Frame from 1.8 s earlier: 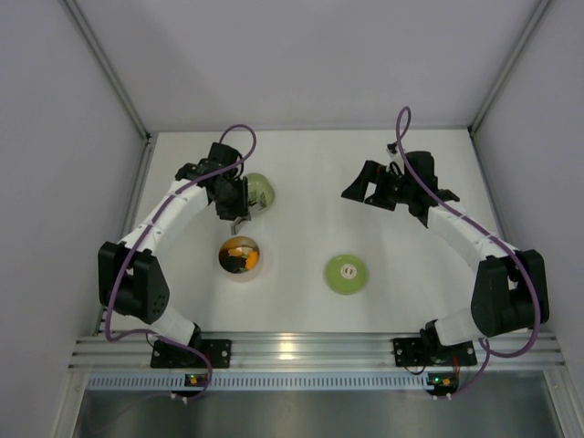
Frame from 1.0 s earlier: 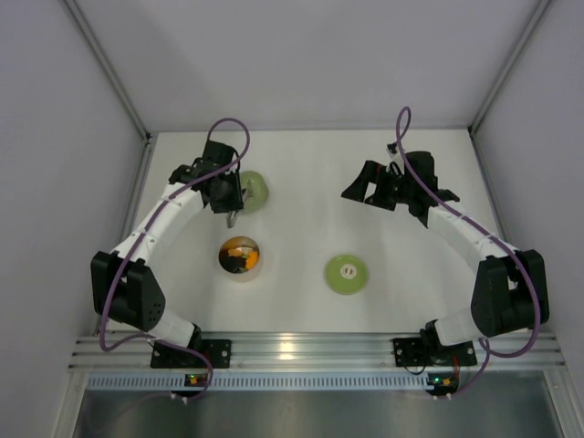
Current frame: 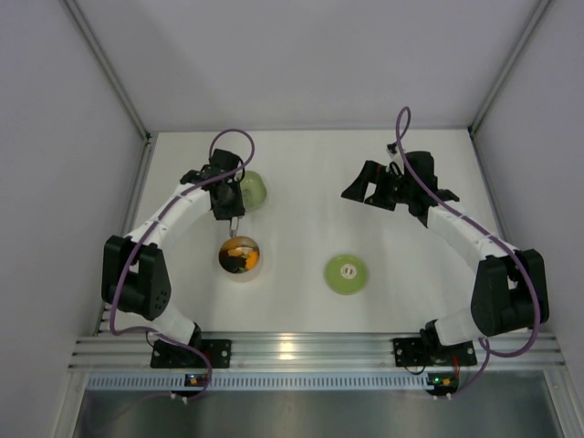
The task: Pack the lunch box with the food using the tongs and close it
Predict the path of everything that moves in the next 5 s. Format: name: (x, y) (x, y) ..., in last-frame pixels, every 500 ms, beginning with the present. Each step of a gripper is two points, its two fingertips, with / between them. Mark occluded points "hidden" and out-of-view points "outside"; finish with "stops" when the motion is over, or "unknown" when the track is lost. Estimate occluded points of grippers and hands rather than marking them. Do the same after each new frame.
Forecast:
metal tongs: (235, 211) (232, 206) (229, 203) (227, 203) (227, 203) (227, 206) (228, 210) (224, 199) (216, 240) (219, 256) (223, 265)
brown food piece: hidden hidden hidden hidden hidden hidden hidden (232, 183) (227, 218) (230, 234) (231, 245)
robot's left gripper: (231, 218)/(239, 216) (230, 217)/(240, 215) (224, 211)/(235, 209) (220, 210)/(232, 208) (221, 213)/(233, 211) (222, 218)/(233, 217) (224, 220)/(232, 219) (221, 206)/(229, 204) (208, 247)/(216, 246) (210, 279)/(218, 277) (211, 280)/(222, 277)

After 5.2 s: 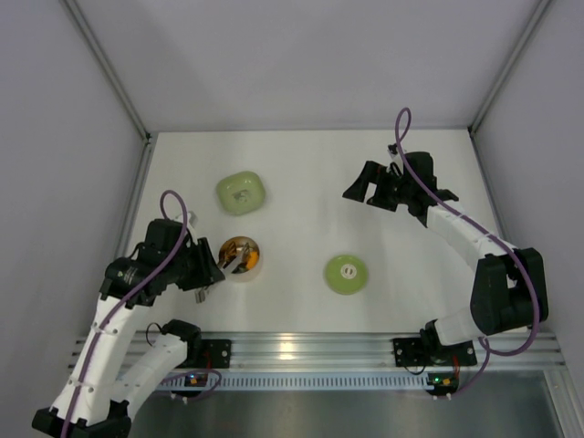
metal tongs: (224, 269) (229, 235) (272, 198) (294, 193) (306, 195) stops
robot's left gripper: (211, 279)/(223, 276) (214, 246)/(225, 243) (260, 205)/(270, 202) (297, 190)/(311, 187) (298, 206)/(319, 203) (298, 185)/(322, 184) (267, 191)/(293, 191) (284, 251)/(306, 253) (310, 273)/(328, 274) (319, 275)/(331, 275) (326, 275)/(333, 274)
robot's right gripper: (344, 195)/(366, 201) (344, 195)/(366, 201) (347, 196)/(370, 201) (355, 199)/(379, 204) (358, 203)/(382, 208) (358, 203)/(383, 208) (358, 206)/(383, 212) (359, 229)/(384, 237) (360, 237)/(385, 246) stops

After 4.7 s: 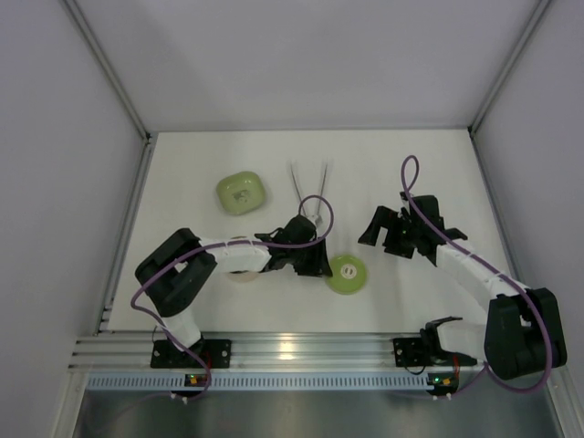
round green lid: (346, 274) (350, 277) (350, 279) (343, 272) (318, 248) (261, 232) (244, 245) (240, 251) (242, 253) (243, 253) (250, 249)
round steel lunch box: (240, 258) (240, 258) (240, 258) (240, 258) (240, 258) (240, 258) (240, 258) (240, 258) (242, 258) (244, 257) (251, 254)
robot's left gripper: (322, 274)/(332, 274) (329, 275)/(333, 275) (330, 274)/(331, 274) (323, 268)/(324, 268) (299, 244)/(300, 244) (234, 232)/(235, 232) (220, 250)/(221, 250) (219, 255)/(220, 254) stops

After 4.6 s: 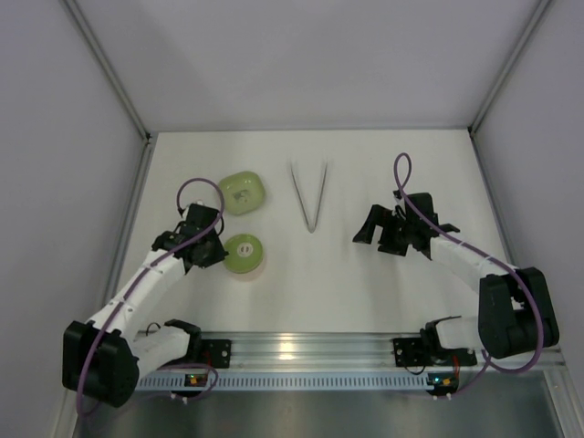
round green lid: (243, 253) (252, 248) (262, 243) (272, 238) (287, 240) (291, 241) (290, 241) stops
round steel lunch box: (245, 257) (254, 253) (263, 248) (273, 244) (288, 246) (292, 246) (291, 246) stops
robot's left gripper: (220, 257)/(220, 257) (220, 254)/(222, 254) (227, 246)/(229, 245) (252, 242)/(254, 242) (266, 246)/(268, 245) (269, 248)/(271, 247) (269, 248)/(271, 248) (268, 251)/(272, 249) (264, 255)/(273, 252) (259, 255)/(272, 253) (262, 220)/(277, 218)
robot's right gripper: (354, 239)/(378, 248) (354, 239)/(378, 247) (355, 239)/(378, 247) (343, 225)/(367, 230) (317, 216)/(339, 216) (301, 232)/(321, 230) (298, 237)/(318, 236) (298, 236)/(319, 235) (298, 237)/(319, 235) (300, 233)/(322, 230) (296, 207)/(320, 203)

